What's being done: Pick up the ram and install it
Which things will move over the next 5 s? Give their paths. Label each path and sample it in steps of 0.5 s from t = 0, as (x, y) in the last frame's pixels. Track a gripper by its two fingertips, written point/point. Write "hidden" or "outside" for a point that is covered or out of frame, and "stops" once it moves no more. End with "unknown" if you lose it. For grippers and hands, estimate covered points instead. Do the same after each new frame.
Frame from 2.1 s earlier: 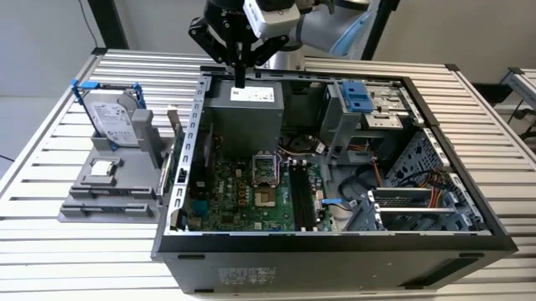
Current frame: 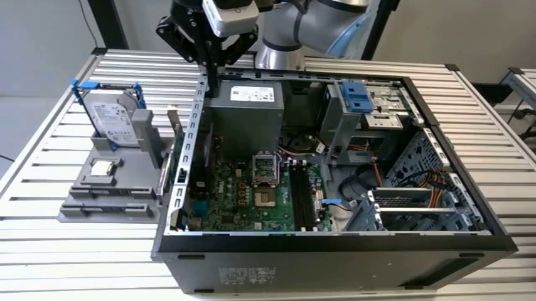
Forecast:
gripper: (215, 83)/(215, 83) (208, 83)/(208, 83) (202, 83)/(202, 83) (193, 82)/(193, 82) (185, 82)/(185, 82) (176, 82)/(176, 82) (168, 81)/(168, 81) (158, 81)/(158, 81) (148, 81)/(148, 81) (138, 80)/(138, 80) (127, 80)/(127, 80)

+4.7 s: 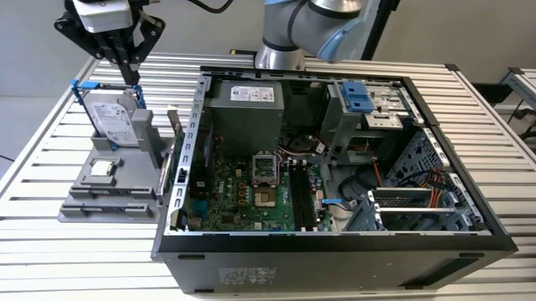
gripper: (134, 80)/(134, 80) (123, 80)/(123, 80) (114, 80)/(114, 80) (105, 79)/(105, 79) (97, 79)/(97, 79) (89, 79)/(89, 79) (83, 78)/(83, 78) stops

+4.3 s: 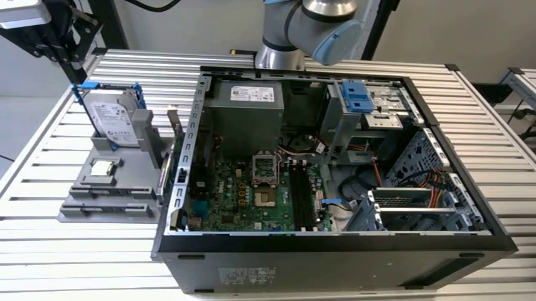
gripper: (79, 78)/(79, 78) (79, 78)/(79, 78) (78, 80)/(78, 80) (74, 86)/(74, 86) (69, 94)/(69, 94) (65, 102)/(65, 102) (60, 109)/(60, 109) (55, 116)/(55, 116) stops

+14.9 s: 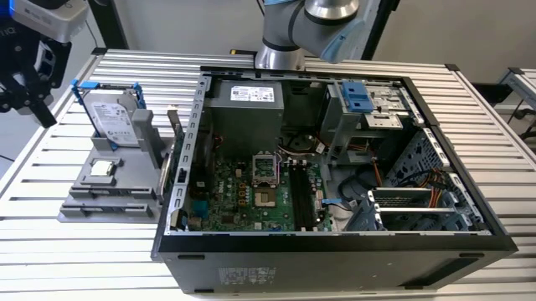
gripper: (46, 121)/(46, 121) (46, 121)/(46, 121) (46, 121)/(46, 121) (46, 121)/(46, 121) (46, 122)/(46, 122) (46, 122)/(46, 122) (47, 122)/(47, 122) (49, 123)/(49, 123) (53, 124)/(53, 124) (58, 126)/(58, 126) (58, 126)/(58, 126)

